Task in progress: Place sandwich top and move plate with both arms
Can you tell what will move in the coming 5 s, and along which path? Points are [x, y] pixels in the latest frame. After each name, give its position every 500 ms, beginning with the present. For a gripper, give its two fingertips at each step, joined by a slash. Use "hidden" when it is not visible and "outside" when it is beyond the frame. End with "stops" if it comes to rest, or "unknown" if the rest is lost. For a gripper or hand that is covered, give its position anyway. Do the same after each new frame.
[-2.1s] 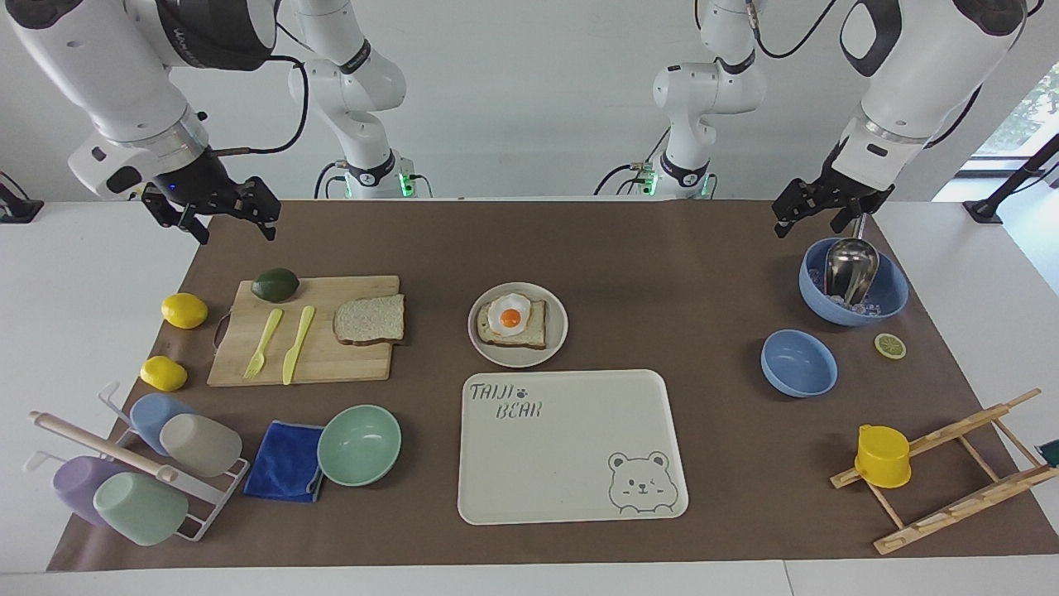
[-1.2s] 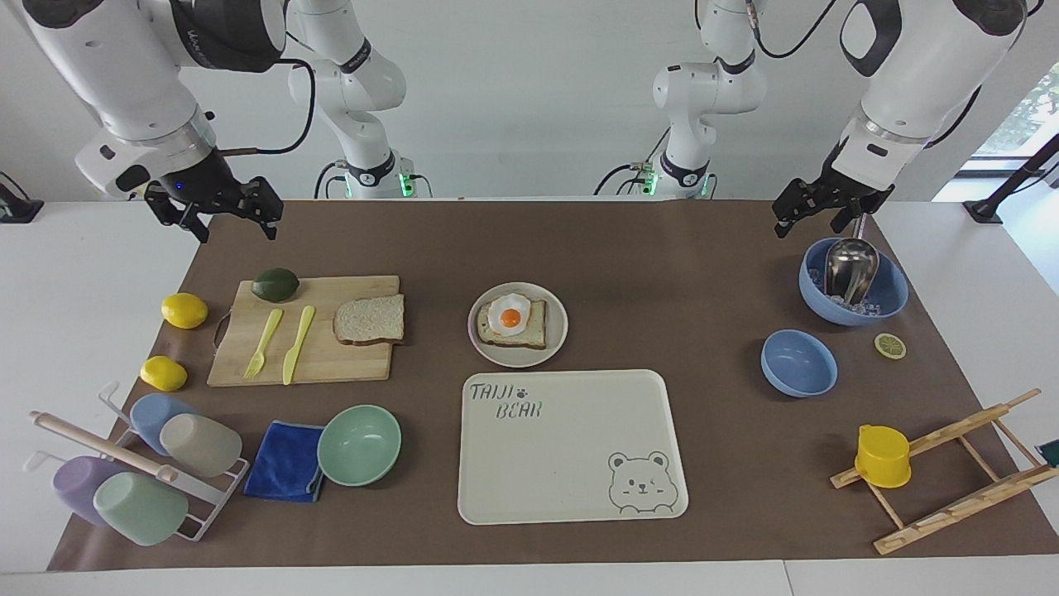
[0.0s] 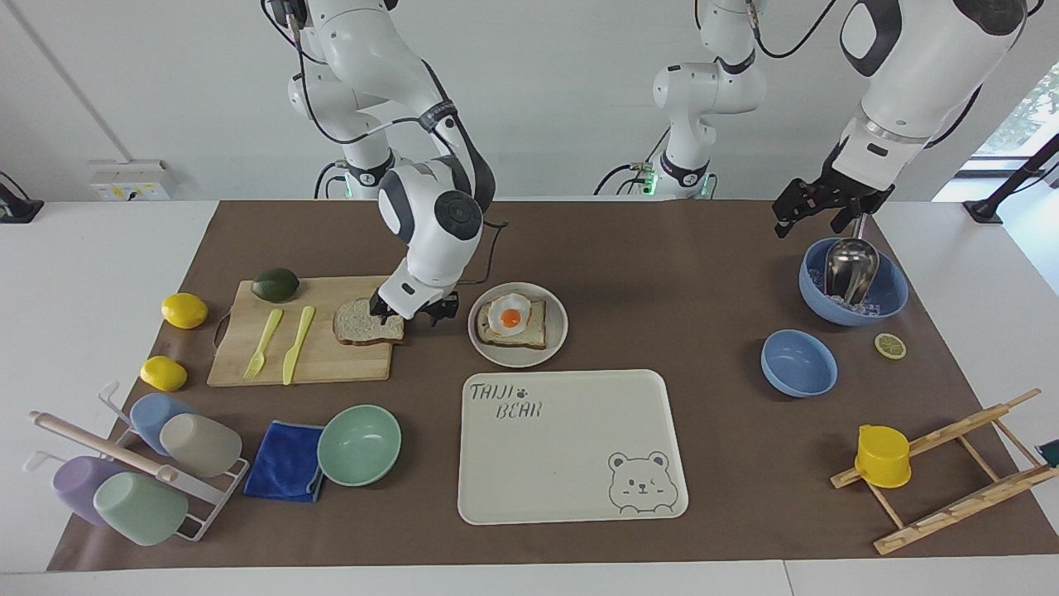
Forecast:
bread slice: [369, 320] [369, 320] [369, 320] [369, 320] [364, 320] [364, 307] [390, 273] [457, 265] [497, 289] [501, 305] [506, 311]
robot's right gripper: [384, 322]/[430, 323] [377, 324]/[421, 326] [373, 326]/[407, 329] [376, 327]/[406, 329] [387, 326]/[393, 326] [375, 303]/[379, 303] [411, 266]/[415, 266] [480, 256]/[484, 256] [520, 289]/[523, 289] [521, 299]/[524, 299] [535, 305]/[539, 305]

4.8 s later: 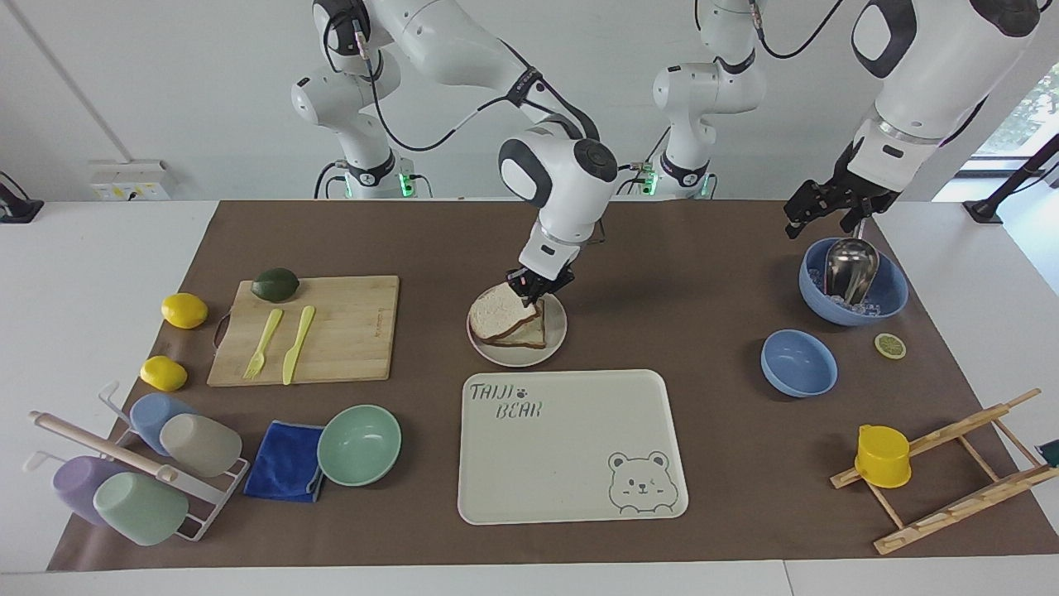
robot's left gripper: [795, 233]/[845, 228] [793, 234]/[843, 228] [793, 237]/[842, 231] [794, 237]/[843, 231] [781, 251]/[829, 245] [701, 277]/[747, 276] [618, 312]/[662, 315] [567, 332]/[608, 337] [561, 331]/[600, 335] [559, 331]/[590, 334] [553, 328]/[579, 331]
robot's right gripper: [525, 304]/[529, 304] [537, 308]/[540, 308] [530, 313]/[534, 313] [526, 312]/[547, 311] [500, 306]/[547, 306] [420, 275]/[473, 276] [318, 231]/[376, 229] [249, 216]/[307, 214] [245, 216]/[303, 214] [244, 222]/[301, 220] [220, 223]/[277, 220]

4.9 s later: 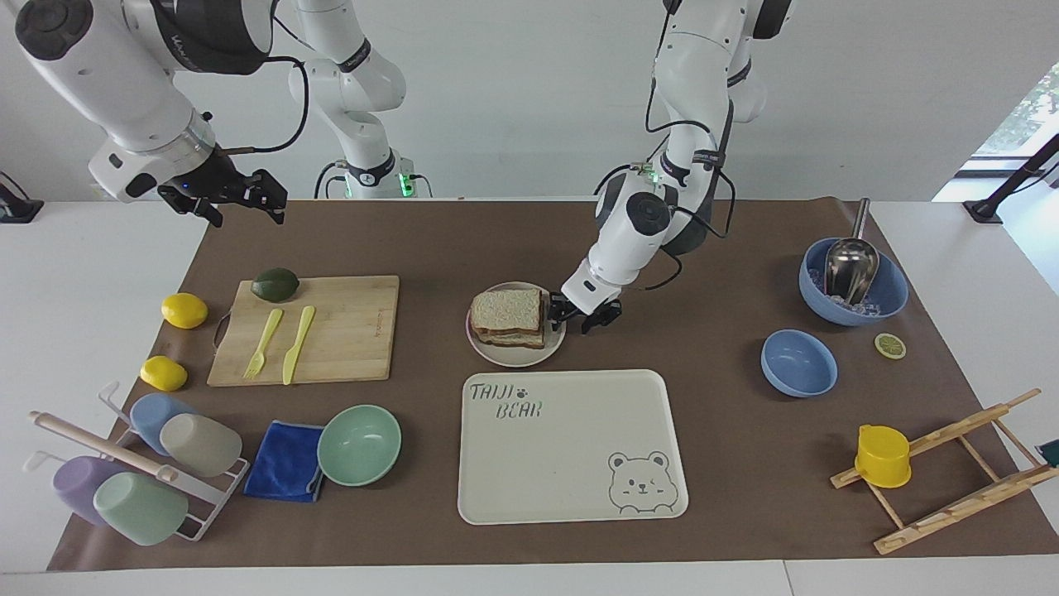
bread slice: [508, 311] [510, 313] [508, 316] [526, 324] [551, 341] [559, 383] [567, 416] [565, 428] stops
round white plate: [516, 324] [518, 325] [516, 328] [536, 334] [561, 354] [569, 396] [577, 427] [576, 442] stops
bread slice with fried egg: [511, 323] [513, 325] [511, 328] [531, 334] [556, 353] [564, 394] [572, 426] [570, 439] stops
robot's left gripper: [554, 328]/[581, 331] [560, 331]/[563, 331] [560, 330]/[562, 331] [583, 330]/[585, 330] [611, 345]/[613, 345] [621, 392]/[623, 391] [627, 412]/[629, 412] [629, 428]/[631, 428] [620, 428]/[623, 428] [610, 422]/[642, 415] [670, 399]/[711, 390]

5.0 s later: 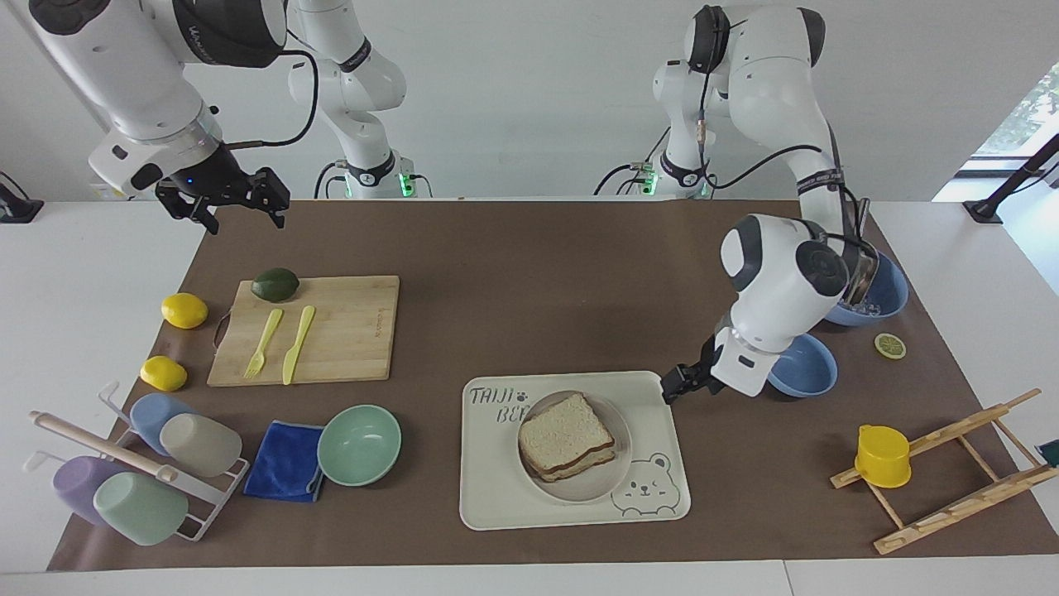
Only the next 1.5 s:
robot's left gripper: [670, 399]/[711, 390] [715, 341]/[763, 332] [764, 255]/[814, 252] [748, 229]/[800, 229]

